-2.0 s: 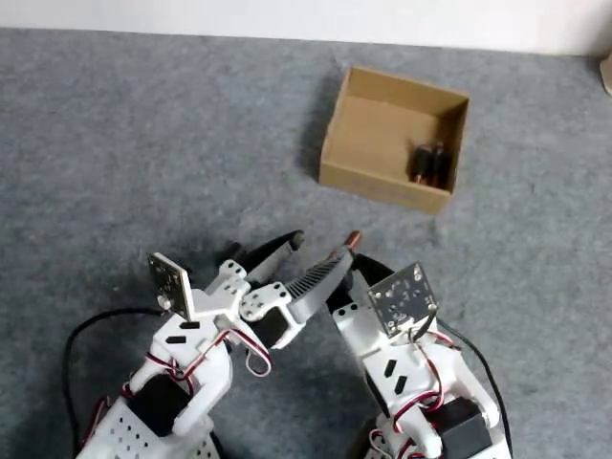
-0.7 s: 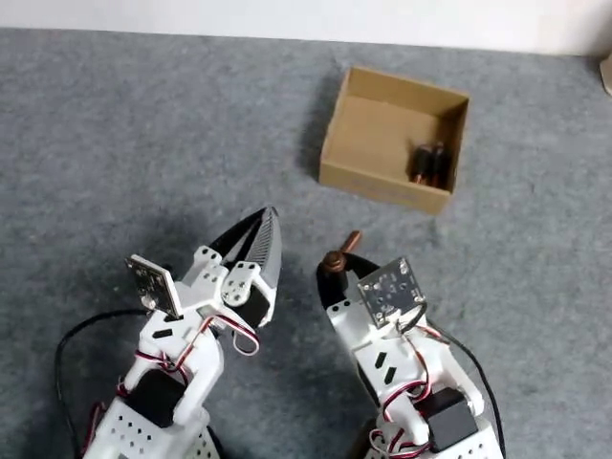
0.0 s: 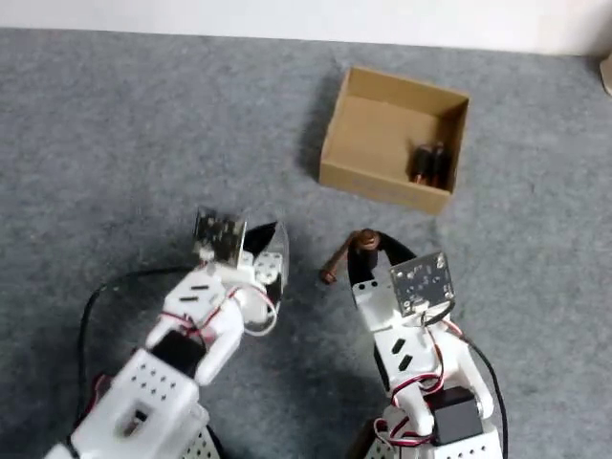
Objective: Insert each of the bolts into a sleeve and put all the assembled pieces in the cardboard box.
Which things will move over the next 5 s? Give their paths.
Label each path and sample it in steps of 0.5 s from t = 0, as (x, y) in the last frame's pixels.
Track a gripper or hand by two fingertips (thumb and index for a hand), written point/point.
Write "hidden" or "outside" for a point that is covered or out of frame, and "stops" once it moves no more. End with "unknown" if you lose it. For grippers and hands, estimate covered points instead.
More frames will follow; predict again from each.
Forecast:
copper bolt: (366, 245) (370, 208) (374, 142) (389, 146) (403, 150) (409, 150) stops
black sleeve: (365, 249) (367, 239) hidden hidden hidden hidden hidden (407, 145) stops
left gripper: (275, 223)/(282, 223) (267, 216)/(277, 223) (261, 212)/(271, 222) (261, 212)/(271, 222) (262, 212)/(271, 222) (260, 211)/(269, 221) (256, 209)/(266, 218) (251, 208)/(262, 216) (240, 205)/(248, 207) (239, 201)/(246, 202) (229, 208)/(236, 211)
right gripper: (352, 245)/(376, 232) (356, 210)/(381, 199) (362, 143)/(385, 135) (379, 144)/(402, 138) (396, 145)/(419, 142) (409, 132)/(435, 130) (420, 109)/(452, 107) (430, 86)/(469, 84) (424, 33)/(469, 46) (421, 131)/(497, 143) (421, 257)/(507, 277)

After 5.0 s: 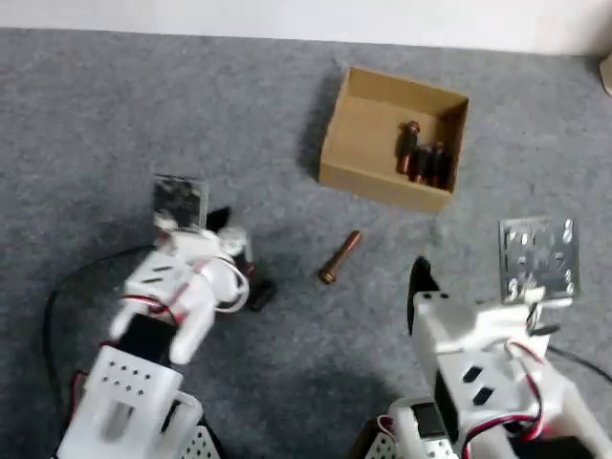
copper bolt: (340, 257) (340, 257) (340, 257) (340, 257) hidden hidden hidden (327, 270) (274, 279) (215, 280) (174, 273)
left gripper: (229, 208)/(236, 211) (152, 245)/(161, 244) (166, 250)/(175, 249) (238, 246)/(249, 248) (281, 250)/(299, 263) (323, 254)/(348, 278) (318, 260)/(335, 279) (314, 265)/(323, 279) (254, 271)/(256, 283) (193, 273)/(193, 284) (155, 270)/(157, 282)
right gripper: (421, 257)/(507, 277) (397, 257)/(475, 270) (346, 255)/(411, 242) (370, 263)/(432, 256) (387, 258)/(450, 264) (404, 252)/(469, 273) (406, 251)/(469, 272) stops

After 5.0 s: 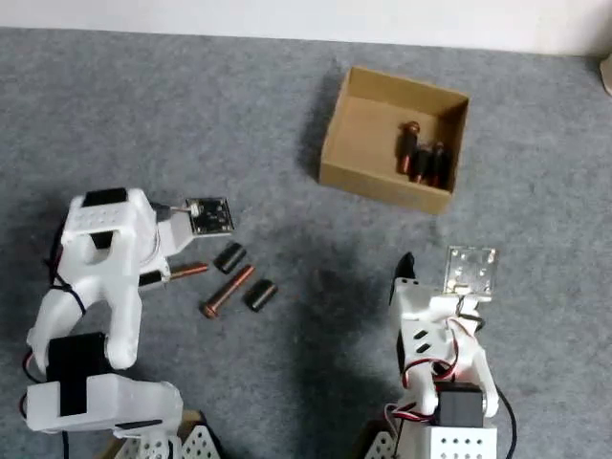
left gripper: (155, 270)/(157, 282) (150, 273)/(155, 299) (140, 264)/(166, 262) (138, 262)/(163, 239) (137, 285)/(151, 253) (137, 285)/(151, 253) (135, 285)/(148, 254) (127, 287)/(138, 255) stops
right gripper: (409, 252)/(469, 273) (409, 250)/(469, 271) (409, 250)/(469, 271) (409, 250)/(469, 271) (317, 292)/(368, 256) (303, 290)/(337, 246) (281, 299)/(301, 248) (263, 310)/(279, 265) (252, 310)/(275, 274) stops

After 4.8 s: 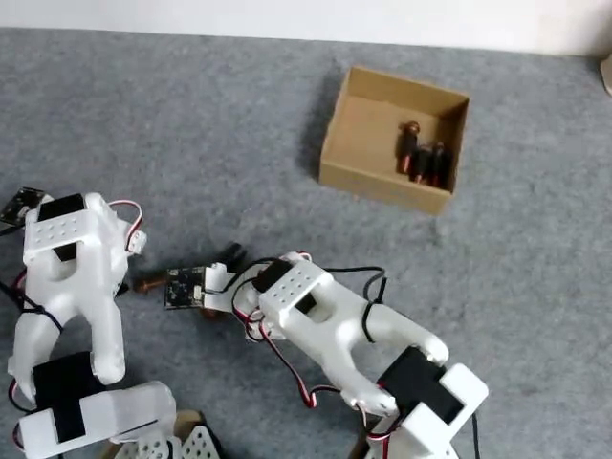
left gripper: (126, 287)/(137, 255) (122, 289)/(132, 257) (120, 290)/(129, 258) (120, 290)/(129, 258) (109, 294)/(117, 260) (97, 298)/(101, 263) (97, 298)/(101, 263) (102, 296)/(108, 261) (124, 289)/(134, 255) (150, 288)/(161, 256) (158, 293)/(168, 267)
right gripper: (250, 308)/(274, 276) (250, 306)/(274, 275) (250, 306)/(273, 276) (249, 308)/(271, 282) (248, 307)/(270, 284) (248, 307)/(269, 285) (246, 304)/(267, 282) (259, 288)/(279, 267) (297, 270)/(317, 251) (328, 281)/(348, 262) (333, 291)/(353, 273)

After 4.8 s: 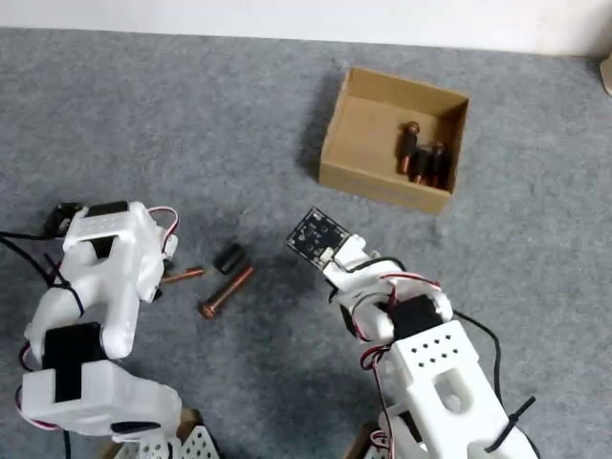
copper bolt: (170, 278) (169, 281) (168, 284) (171, 227) (187, 181) (213, 167) (252, 205) (283, 226) (293, 232) (298, 240) (312, 257)
black sleeve: hidden hidden hidden hidden hidden (337, 263) (322, 266) stops
left gripper: (158, 295)/(168, 266) (159, 291)/(169, 268) (160, 288)/(169, 271) (165, 225)/(177, 220) (181, 176)/(195, 177) (207, 162)/(222, 165) (251, 201)/(268, 200) (278, 221)/(297, 217) (282, 225)/(302, 221) (289, 234)/(309, 230) (304, 251)/(329, 251)
right gripper: (333, 290)/(353, 272) (333, 293)/(353, 275) (333, 296)/(353, 278) (333, 293)/(353, 274) (332, 282)/(352, 264) (326, 269)/(347, 254) (311, 274)/(332, 257) stops

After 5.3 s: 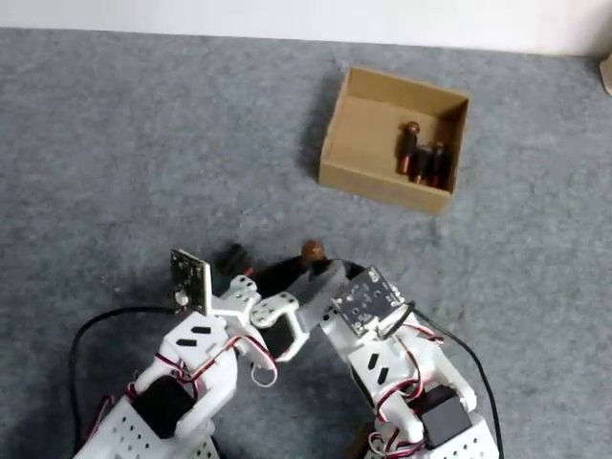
copper bolt: (408, 147) (408, 147) (408, 147) (408, 147) (408, 147) (408, 147) hidden (408, 147) (407, 147) (403, 147) (383, 146)
black sleeve: (408, 144) (408, 144) (408, 144) (408, 144) (408, 144) (408, 144) hidden (408, 144) (407, 144) (403, 144) (383, 144)
copper bolt: (318, 263) (321, 269) (342, 259) (341, 258) (343, 260) (381, 230) (385, 146) (421, 105) (429, 132) hidden (413, 155)
black sleeve: (320, 268) (322, 271) (343, 263) (342, 262) (344, 263) (381, 234) (386, 149) (422, 103) hidden hidden (413, 157)
left gripper: (309, 256)/(340, 261) (268, 229)/(313, 231) (264, 225)/(304, 227) (257, 208)/(264, 207) (254, 213)/(261, 212) (249, 224)/(255, 224) stops
right gripper: (310, 274)/(331, 259) (311, 274)/(332, 257) (331, 265)/(353, 250) (330, 265)/(352, 250) (331, 266)/(354, 252) (367, 235)/(393, 225) (371, 155)/(398, 142) (410, 111)/(434, 105) (416, 139)/(442, 135) (409, 146)/(442, 142) (400, 137)/(436, 134)
hand on the right: outside outside outside outside outside outside outside (543, 457)/(559, 447) (487, 453)/(507, 422) (482, 456)/(494, 407) outside

